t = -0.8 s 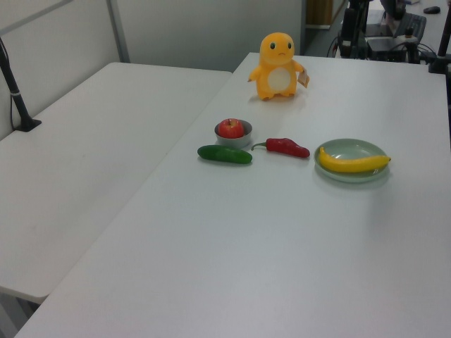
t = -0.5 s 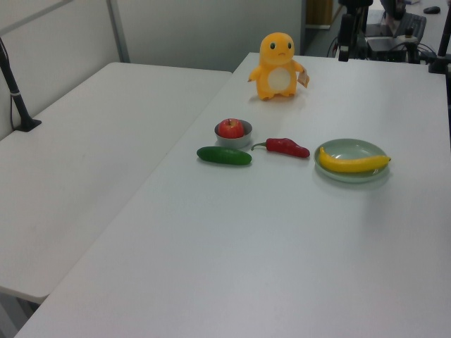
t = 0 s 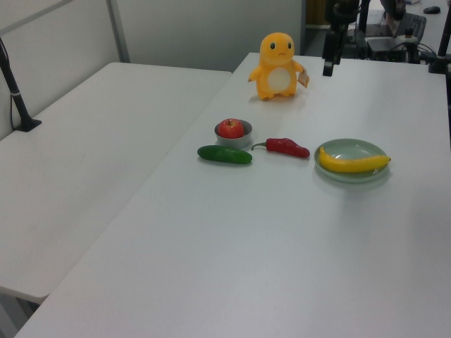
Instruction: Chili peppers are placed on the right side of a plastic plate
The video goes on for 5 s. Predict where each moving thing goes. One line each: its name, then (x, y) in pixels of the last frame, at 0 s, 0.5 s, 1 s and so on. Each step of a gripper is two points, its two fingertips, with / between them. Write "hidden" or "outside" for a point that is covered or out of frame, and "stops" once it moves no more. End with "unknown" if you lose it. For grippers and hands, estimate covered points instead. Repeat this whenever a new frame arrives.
red chili pepper: (285, 147) (285, 147) (285, 147) (285, 147) (285, 147) (284, 147) (284, 146) (284, 139) (296, 121) (322, 106) (359, 105)
gripper: (337, 64)/(329, 74) (305, 95)/(296, 108) (294, 121)/(286, 136) (293, 133)/(285, 148) (292, 139)/(284, 154) (292, 141)/(285, 154) (290, 146)/(287, 152) (289, 142)/(286, 148) (302, 120)/(299, 125) (325, 105)/(322, 111) (366, 104)/(364, 109)

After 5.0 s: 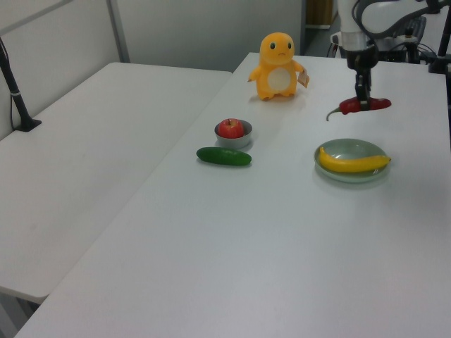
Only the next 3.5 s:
red chili pepper: (362, 106) (371, 120) (371, 128) (371, 130) stops
gripper: (369, 105)/(367, 110) (377, 120)/(375, 125) (377, 128)/(375, 133) (376, 130)/(375, 136) (378, 127)/(375, 140) (378, 124)/(374, 139) (378, 67)/(373, 79) (379, 22)/(375, 28)

